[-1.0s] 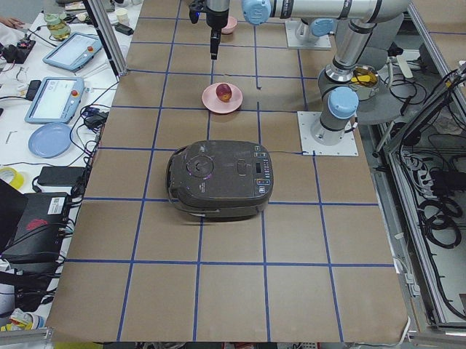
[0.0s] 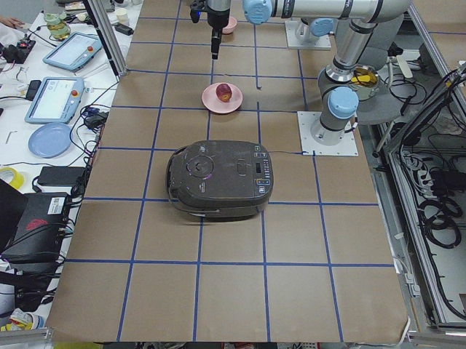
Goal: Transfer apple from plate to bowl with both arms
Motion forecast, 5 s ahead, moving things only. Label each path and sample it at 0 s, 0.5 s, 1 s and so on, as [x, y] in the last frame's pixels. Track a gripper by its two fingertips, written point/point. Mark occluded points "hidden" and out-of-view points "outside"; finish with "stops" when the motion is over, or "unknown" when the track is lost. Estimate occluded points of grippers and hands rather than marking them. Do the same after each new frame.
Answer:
red apple: [224, 92] [224, 92] [224, 92] [224, 92] [224, 92] [224, 92] [224, 92] [224, 92] [225, 92] [225, 90] [223, 81]
left gripper: [215, 59]/[215, 55] [215, 59]/[215, 56] [215, 60]/[215, 56] [214, 61]/[214, 57] [213, 62]/[213, 59] [209, 74]/[209, 69] [215, 89]/[215, 84] [221, 98]/[221, 91] [223, 98]/[223, 91] [223, 96]/[224, 88] [220, 87]/[221, 80]
right gripper: outside outside outside outside outside outside [218, 7]/[218, 3] [219, 10]/[219, 6] [222, 17]/[222, 13] [224, 23]/[224, 19] [224, 27]/[224, 24]

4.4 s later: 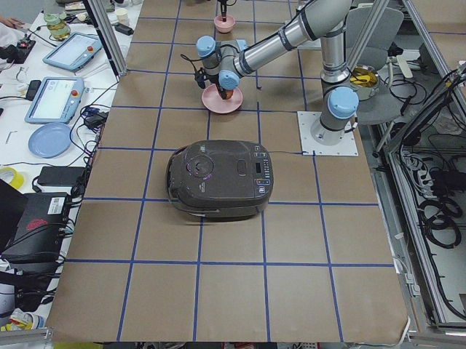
red apple: [226, 92] [224, 83] [221, 74] [219, 65] hidden hidden hidden hidden [223, 52] stops
pink bowl: [224, 24] hidden hidden hidden hidden hidden [224, 54] stops
left gripper: [224, 99]/[224, 91] [221, 90]/[221, 82] [218, 81]/[219, 73] [214, 71]/[216, 64] [216, 65]/[217, 58] [219, 59]/[220, 53] [221, 54]/[222, 47] [221, 53]/[222, 47] [220, 54]/[221, 47] [216, 53]/[216, 47] [213, 58]/[214, 54]
right gripper: [224, 22]/[224, 18] [224, 26]/[224, 23] [224, 30]/[224, 27] [224, 34]/[224, 32] outside outside outside outside outside outside outside

